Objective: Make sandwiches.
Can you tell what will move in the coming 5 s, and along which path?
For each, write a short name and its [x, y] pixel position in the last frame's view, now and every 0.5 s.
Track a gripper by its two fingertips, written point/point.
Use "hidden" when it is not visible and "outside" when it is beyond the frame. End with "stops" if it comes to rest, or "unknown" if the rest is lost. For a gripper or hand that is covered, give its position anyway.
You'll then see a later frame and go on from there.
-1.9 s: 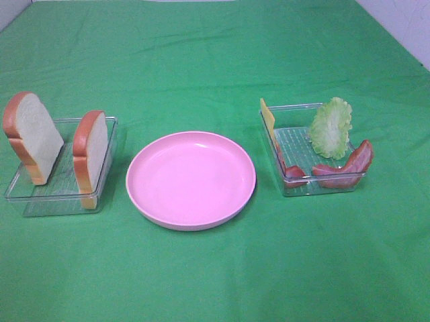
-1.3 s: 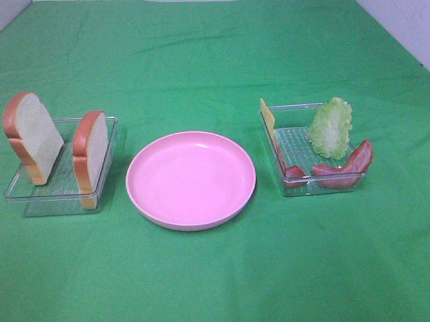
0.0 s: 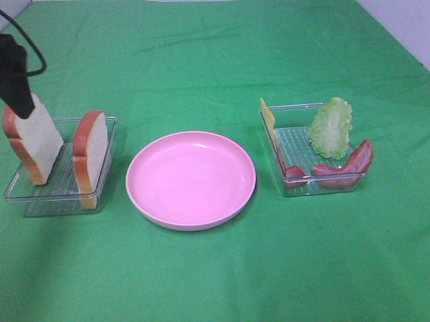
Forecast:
white bread slice: [90, 158] [90, 158] [90, 158] [90, 158] [89, 158] [86, 155] [75, 141] [115, 133] [174, 127] [199, 138] [208, 155]
left gripper: [0, 121]/[26, 118] [27, 137]/[75, 139] [52, 151]/[118, 158] [58, 153]/[112, 160] [66, 153]/[102, 160] [68, 148]/[90, 156] [54, 130]/[76, 139] [90, 124]/[113, 130] [145, 123]/[169, 125] [169, 135]/[194, 135] [179, 151]/[203, 152]

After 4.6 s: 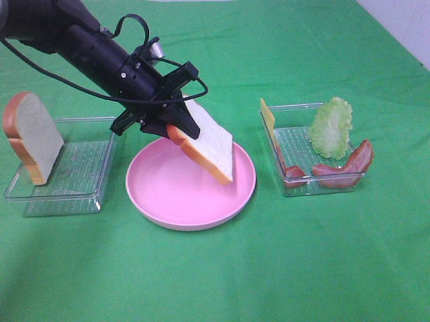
white bread slice: [202, 141] [210, 159] [204, 165] [198, 169] [193, 172] [188, 176] stops
left gripper: [172, 138]/[197, 138] [181, 155]/[205, 155] [172, 163]/[209, 155] [142, 155]/[190, 144] [74, 119]/[125, 112] [5, 82]/[60, 81] outside outside outside outside outside

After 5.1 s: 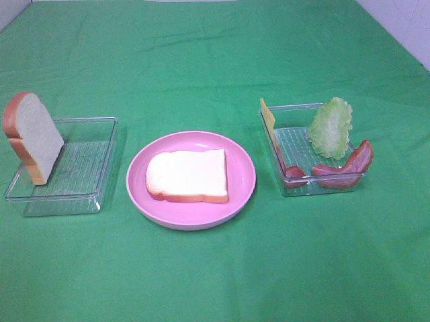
right gripper: outside outside outside [420, 104]/[429, 107] [361, 72]/[417, 76] [343, 89]/[393, 93] [325, 105]/[369, 109] [321, 116]/[357, 118] [326, 122]/[353, 121] [328, 123]/[351, 121] [332, 123]/[344, 120]

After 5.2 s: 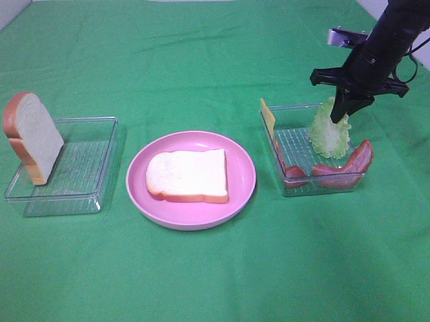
green lettuce leaf: [331, 129] [341, 103] [319, 80] [257, 74] [191, 98] [163, 141] [167, 159] [175, 166] [184, 172] [187, 174] [187, 174]
right gripper: [335, 123]/[341, 120] [342, 95]/[348, 92] [324, 71]/[332, 68] [265, 64]/[272, 62] [199, 89]/[206, 87] [168, 132]/[174, 131] [172, 149]/[179, 148] [172, 147]/[194, 151] [170, 137]/[215, 148] [214, 112]/[265, 114] [290, 117]/[347, 118]

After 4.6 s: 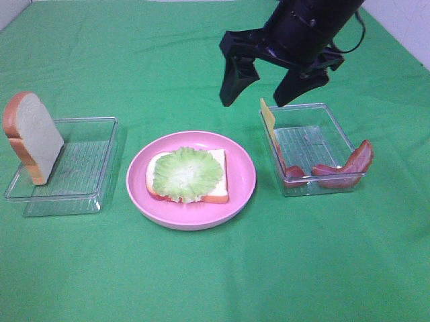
bacon strip: [347, 170] [347, 170] [347, 170] [347, 170] [347, 170] [347, 170] [347, 170] [347, 170] [347, 158] [355, 109] [262, 81]
right gripper: [226, 106]/[279, 106] [306, 120]/[364, 122] [334, 134]/[391, 135] [339, 150]/[392, 150] [338, 161]/[386, 161] [340, 161]/[378, 161] [347, 162]/[375, 161] [358, 163]/[368, 161] [365, 148]/[371, 145] [368, 97]/[374, 94] [276, 65]/[282, 63]

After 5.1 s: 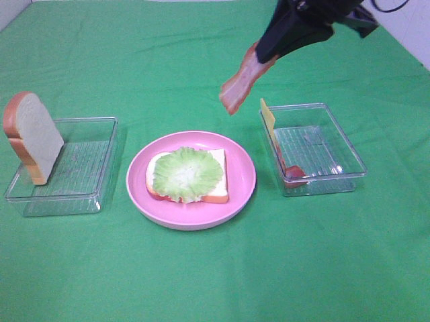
bacon strip: [246, 78] [174, 123] [153, 147] [153, 157] [169, 166] [174, 170] [179, 172] [183, 174] stops
right gripper: [260, 62]/[267, 60] [179, 110]/[186, 108] [152, 130]/[159, 130] [152, 145]/[159, 143] [178, 156]/[185, 153] [193, 148]/[217, 142] [207, 137]/[251, 128] [221, 128]/[284, 116] [237, 129]/[302, 127] [250, 147]/[313, 146] [254, 159]/[312, 158]

